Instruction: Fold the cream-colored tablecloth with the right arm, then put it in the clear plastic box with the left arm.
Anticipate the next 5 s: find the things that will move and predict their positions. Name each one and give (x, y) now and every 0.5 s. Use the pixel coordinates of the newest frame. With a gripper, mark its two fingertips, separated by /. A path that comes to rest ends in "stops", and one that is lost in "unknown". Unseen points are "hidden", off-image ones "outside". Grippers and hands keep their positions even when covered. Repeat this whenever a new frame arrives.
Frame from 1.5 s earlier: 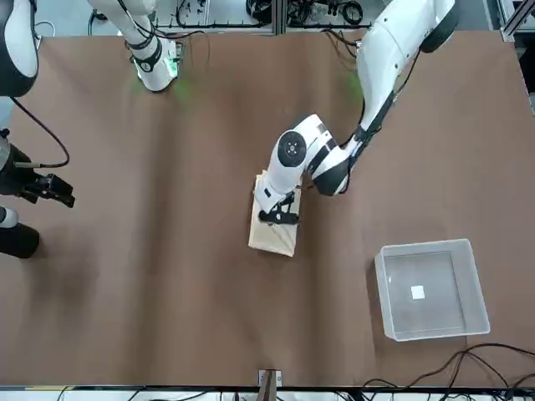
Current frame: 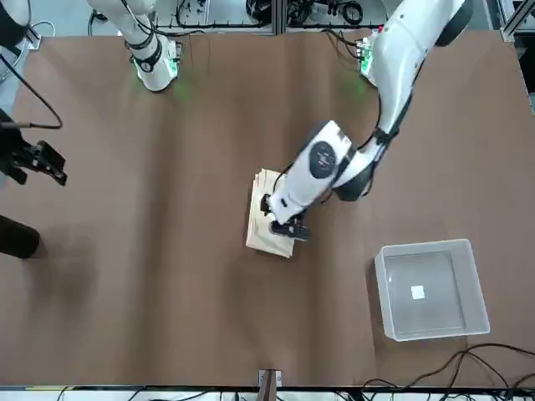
cream-colored tablecloth: (273, 213) (273, 213) (273, 213) (273, 213) (273, 213) (273, 213) (272, 213) (267, 210) (282, 213) (297, 216) (325, 211)
left gripper: (63, 185)/(66, 176) (57, 180)/(61, 171) (51, 175)/(55, 166) (54, 172)/(58, 163) (52, 170)/(57, 162) (52, 170)/(56, 161) (52, 170)/(56, 161) (52, 170)/(56, 161) (53, 169)/(57, 161) stops
right gripper: (264, 213)/(264, 201) (282, 215)/(284, 204) (301, 216)/(304, 207) (291, 221)/(294, 212) (284, 224)/(287, 214) (281, 222)/(283, 213) (277, 217)/(279, 209) (278, 215)/(280, 210) (292, 216)/(294, 211) (306, 217)/(307, 213) (334, 211)/(336, 207)

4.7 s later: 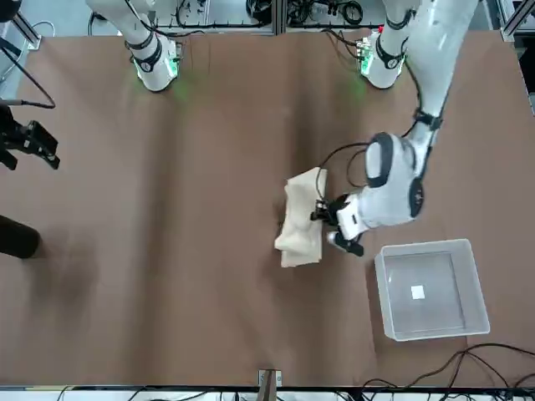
cream-colored tablecloth: (303, 217) (343, 208) (389, 204) (418, 213) (432, 232) (429, 247) (428, 265) (428, 279) (428, 291) stops
right gripper: (311, 218)/(313, 214) (352, 208)/(354, 203) (400, 204)/(401, 200) (430, 214)/(432, 209) (442, 233)/(444, 228) (441, 251)/(444, 246) (432, 269)/(435, 265) (428, 274)/(431, 269) (431, 274)/(436, 265) (440, 247)/(442, 235) (449, 221)/(448, 205)

